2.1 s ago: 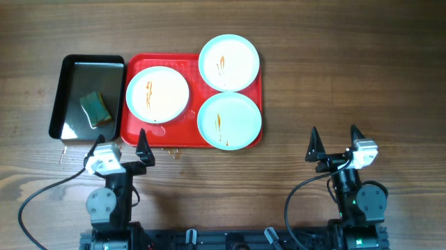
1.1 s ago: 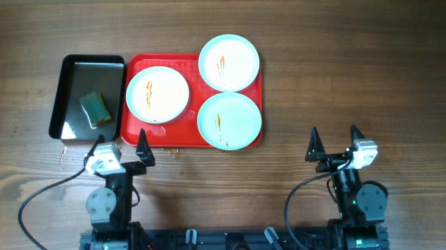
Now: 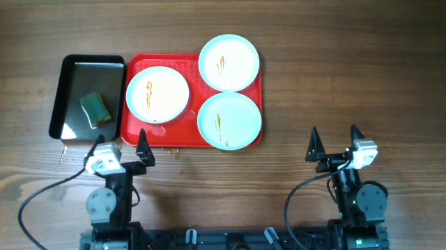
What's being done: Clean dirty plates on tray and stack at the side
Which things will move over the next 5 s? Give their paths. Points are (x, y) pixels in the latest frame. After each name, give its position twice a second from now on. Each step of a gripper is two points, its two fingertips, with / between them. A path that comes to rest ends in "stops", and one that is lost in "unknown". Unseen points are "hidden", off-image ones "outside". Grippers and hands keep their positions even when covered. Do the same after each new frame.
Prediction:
light blue plate: (157, 94) (157, 94) (157, 94) (157, 94) (157, 94) (157, 94) (158, 97) (158, 100) (158, 100) (157, 103) (159, 104)
green and yellow sponge: (95, 109) (95, 109) (95, 109) (95, 109) (95, 109) (95, 109) (96, 111) (98, 113) (95, 106) (93, 90) (126, 99)
robot's left gripper: (104, 135)/(141, 131) (106, 130)/(144, 128) (92, 98)/(133, 91) (114, 74)/(149, 65) (66, 108)/(96, 84) (69, 109)/(99, 86) (83, 109)/(104, 94) (86, 117)/(107, 105) (97, 108)/(97, 108) (78, 76)/(78, 76) (142, 94)/(142, 94)
robot's right gripper: (314, 127)/(351, 125) (318, 124)/(355, 122) (308, 77)/(346, 68) (271, 26)/(297, 24) (181, 83)/(199, 80) (183, 90)/(188, 89) (186, 94)/(187, 93) (186, 93)/(187, 93) (186, 93)/(187, 93) (184, 95)/(185, 95) (186, 91)/(187, 91)

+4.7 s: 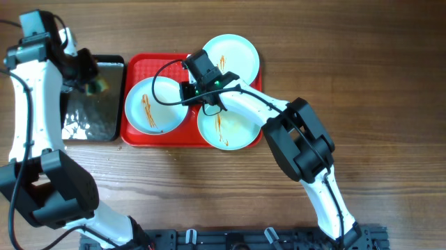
light blue plate: (156, 105) (160, 103) (162, 98) (162, 98) (157, 107) (159, 107) (163, 104) (166, 102) (172, 73) (178, 67) (231, 81)
green and yellow sponge: (95, 85) (141, 106) (158, 107) (167, 99) (159, 108) (142, 106) (123, 99) (103, 92) (99, 92) stops
robot's left gripper: (91, 75)/(91, 75) (149, 98)/(149, 98) (157, 107)/(157, 106) (164, 95)/(165, 94) (149, 101)/(149, 101) (157, 102)/(157, 102) (130, 77)/(130, 77) (94, 83)/(94, 83) stops
robot's right gripper: (184, 95)/(184, 95) (186, 91)/(187, 91) (188, 91)/(189, 91) (189, 92)/(189, 92) (185, 96)/(185, 96) (187, 95)/(187, 95) (183, 93)/(188, 93) (188, 99)/(188, 99) (188, 50)/(188, 50) (192, 51)/(192, 51) (270, 45)/(271, 45)

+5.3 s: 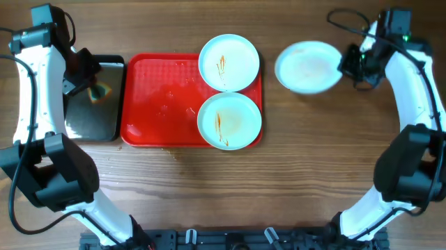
light blue plate: (309, 67) (307, 88) stops
light blue plate: (229, 121) (229, 121) (229, 121) (213, 121) (184, 117) (160, 107) (162, 111) stops
green and yellow sponge: (98, 92) (101, 91) (102, 90) (102, 90) (102, 90) (108, 90) (136, 94) (156, 109) (157, 104) (158, 100) (161, 105)
robot's left gripper: (93, 83)/(93, 83) (94, 83)/(94, 83) (97, 82)/(97, 82) (97, 82)/(97, 82) (97, 82)/(97, 82) (98, 82)/(98, 82) (137, 84)/(137, 84) (155, 117)/(155, 117) (172, 101)/(172, 101) (155, 83)/(155, 83) (156, 110)/(156, 110)
robot's right gripper: (341, 69)/(341, 69) (318, 77)/(327, 81) (258, 117)/(267, 118) (254, 129)/(261, 130) (206, 110)/(206, 110) (186, 93)/(197, 91) (192, 108)/(192, 108) (194, 105)/(194, 105) (206, 94)/(206, 94) (193, 104)/(193, 104) (191, 104)/(192, 104)

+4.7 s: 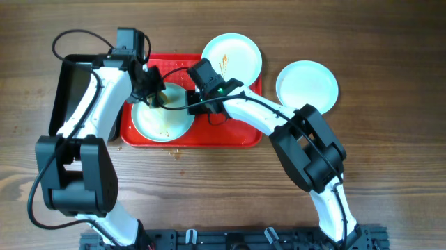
light blue plate: (163, 112) (166, 113) (166, 114) (172, 99) (192, 61) (184, 79) (164, 109) (164, 103) (166, 102) stops
green and yellow sponge: (158, 98) (163, 110) (154, 109) (125, 96) (117, 97) (118, 99) (118, 99) (118, 99) (147, 109) (153, 86) (160, 100)
robot's left gripper: (154, 90)/(155, 90) (157, 110)/(157, 110) (153, 107)/(154, 107) (116, 84)/(117, 84) (113, 90)/(113, 89) (113, 90)/(113, 90) (113, 90)/(113, 90) (113, 90)/(113, 90) (152, 90)/(152, 90) (144, 96)/(144, 96) (149, 106)/(149, 106)
robot's right gripper: (192, 105)/(192, 105) (191, 104)/(192, 104) (190, 105)/(194, 104) (195, 108)/(196, 107) (227, 59)/(227, 59) (209, 62)/(209, 62) (189, 104)/(201, 101) (186, 89)/(191, 87) (197, 100)/(197, 100) stops

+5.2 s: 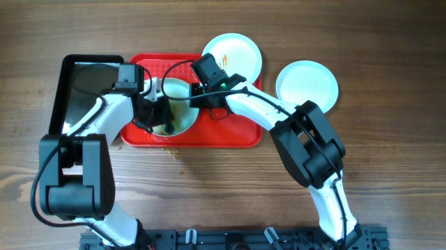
light blue plate: (169, 107) (170, 107) (171, 106) hidden (204, 111) (207, 109) (222, 81) (239, 51) (259, 111) (241, 112) (240, 106)
light blue plate: (231, 61) (231, 61) (231, 61) (231, 61) (236, 51) (238, 44) hidden hidden (238, 44) stops
green and yellow sponge: (167, 121) (146, 113) (125, 106) (122, 104) stops
robot's left gripper: (168, 115)/(168, 115) (143, 91)/(143, 91) (118, 93)/(118, 93) stops
robot's right gripper: (196, 99)/(196, 99) (196, 99)/(196, 99) (193, 103)/(194, 103) (221, 63)/(221, 63) (216, 71)/(217, 71) (227, 94)/(237, 93) (217, 107)/(217, 107) (278, 48)/(279, 48) (271, 58)/(276, 58) (270, 108)/(282, 111) (265, 111)/(266, 111)

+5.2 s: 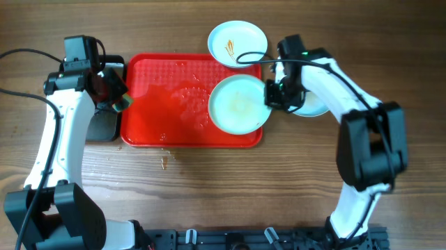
light blue plate: (240, 104) (312, 66) (306, 86) stops
light blue plate: (238, 44) (238, 44) (238, 46) (236, 59) (220, 76) (206, 93) (186, 110) (176, 109) (168, 103) (167, 99) (172, 99)
green and yellow sponge: (123, 102) (123, 101) (122, 98) (122, 98) (140, 96) (162, 94) (170, 116) (169, 119) (166, 119) (169, 116) (178, 113)
robot's left gripper: (115, 93)/(115, 92) (115, 93)/(115, 93) (114, 88)/(114, 88) (114, 88)/(114, 87) (114, 88)/(114, 87) (157, 83)/(157, 83) (167, 104)/(167, 104) (184, 105)/(184, 105) (180, 122)/(180, 122) (168, 110)/(168, 109) (165, 100)/(166, 100)
robot's right gripper: (271, 105)/(271, 105) (344, 86)/(344, 87) (273, 45)/(288, 48) (226, 78)/(238, 79) (204, 92)/(221, 91) (232, 99)/(235, 100) (211, 106)/(212, 106) (213, 103)/(213, 103) (209, 106)/(209, 106) (197, 93)/(208, 93) (200, 97)/(200, 97)

